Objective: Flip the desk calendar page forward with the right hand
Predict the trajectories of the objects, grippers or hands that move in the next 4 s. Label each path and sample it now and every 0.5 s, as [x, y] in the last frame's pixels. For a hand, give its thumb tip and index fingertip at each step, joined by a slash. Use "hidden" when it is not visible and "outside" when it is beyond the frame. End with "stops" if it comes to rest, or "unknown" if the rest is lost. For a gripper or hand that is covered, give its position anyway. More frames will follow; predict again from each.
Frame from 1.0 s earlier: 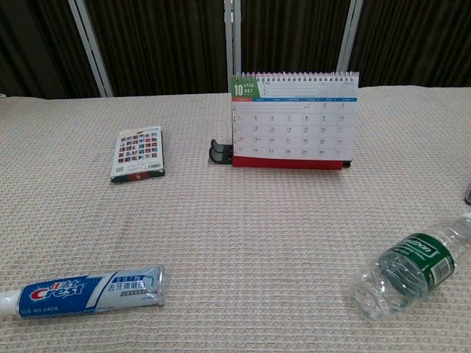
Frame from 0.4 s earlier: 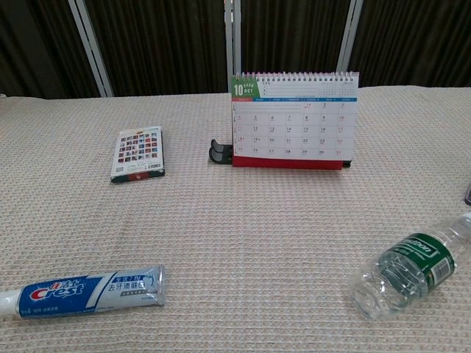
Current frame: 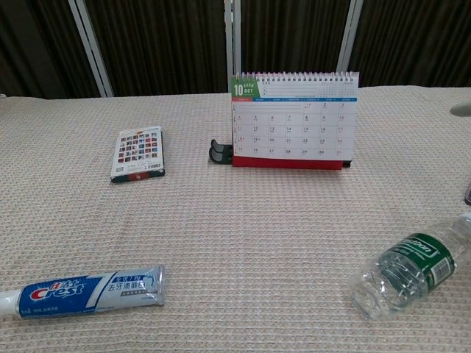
desk calendar: [294, 121] [294, 121] [294, 121] [292, 121] [286, 118] [276, 115] stops
clear plastic water bottle: [414, 268] [414, 268] [409, 264] [400, 256] [381, 240] [359, 220] [364, 223] stops
black plastic stand: [280, 155] [280, 155] [280, 155] [279, 155] [275, 154] [265, 151] stops
right robot hand: [451, 111]/[468, 151] [351, 156]/[358, 187] [341, 156]/[341, 181] [336, 152]/[334, 175] [309, 138]/[305, 159] [271, 108]/[272, 127] [277, 39]/[274, 74] [301, 18]/[297, 55] [313, 15]/[315, 72]

